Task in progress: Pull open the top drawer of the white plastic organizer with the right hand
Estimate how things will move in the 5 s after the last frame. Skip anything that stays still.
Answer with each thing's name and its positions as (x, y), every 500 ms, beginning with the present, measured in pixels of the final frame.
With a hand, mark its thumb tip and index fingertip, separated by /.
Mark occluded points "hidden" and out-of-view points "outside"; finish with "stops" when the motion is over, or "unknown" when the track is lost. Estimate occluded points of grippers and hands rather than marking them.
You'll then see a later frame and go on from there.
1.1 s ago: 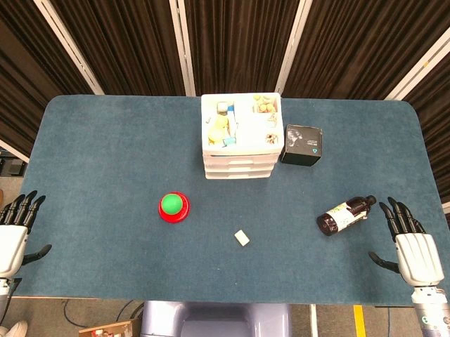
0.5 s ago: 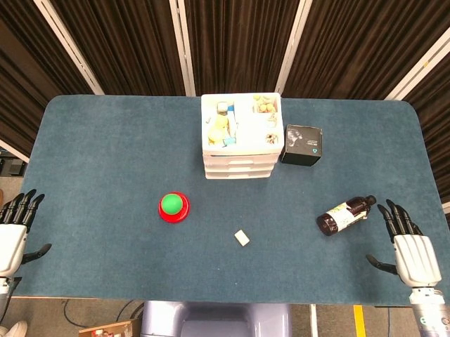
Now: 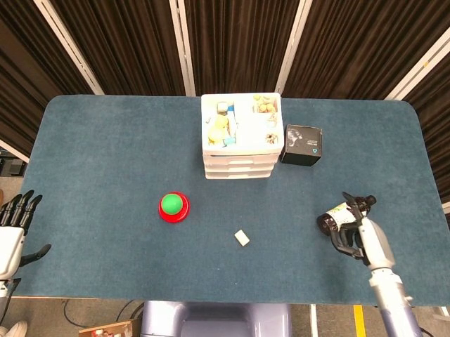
white plastic drawer organizer: (241, 135) (241, 135) (241, 135) (241, 135) (241, 135) (241, 135) (238, 137) (236, 141) stops
clear plastic drawer: (240, 138) (240, 138) (240, 138) (240, 138) (240, 138) (240, 139) (238, 141) (235, 148) (232, 159) stops
right robot hand: (331, 230)/(342, 192) (281, 210)/(285, 182) (253, 199)/(253, 177) (243, 186)/(244, 166) (237, 178)/(236, 162) (233, 173)/(229, 161) (229, 176)/(226, 165) (227, 184)/(221, 172) (224, 199)/(219, 184) (230, 208)/(234, 183) (243, 207)/(241, 179)

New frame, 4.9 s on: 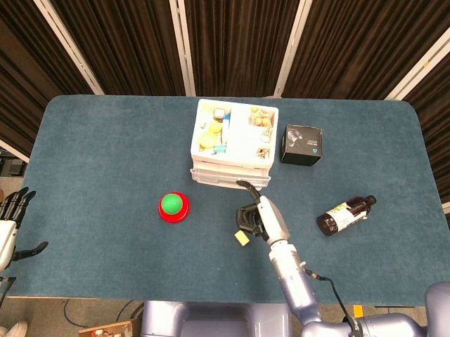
white plastic drawer organizer: (234, 143) (233, 143) (230, 143) (229, 146) (229, 153) (228, 157) (228, 158) (227, 162) stops
clear plastic drawer: (233, 157) (231, 156) (228, 156) (228, 161) (226, 169) (224, 173) (224, 175) (224, 183) (224, 188) stops
right robot hand: (239, 210)/(237, 182) (249, 199)/(245, 175) (243, 192)/(239, 179) (242, 197)/(238, 186) (242, 206)/(237, 195) (240, 212)/(233, 197) (240, 219)/(233, 200) (243, 227)/(235, 208) (245, 232)/(241, 203) (273, 239)/(278, 194) (316, 249)/(322, 198)

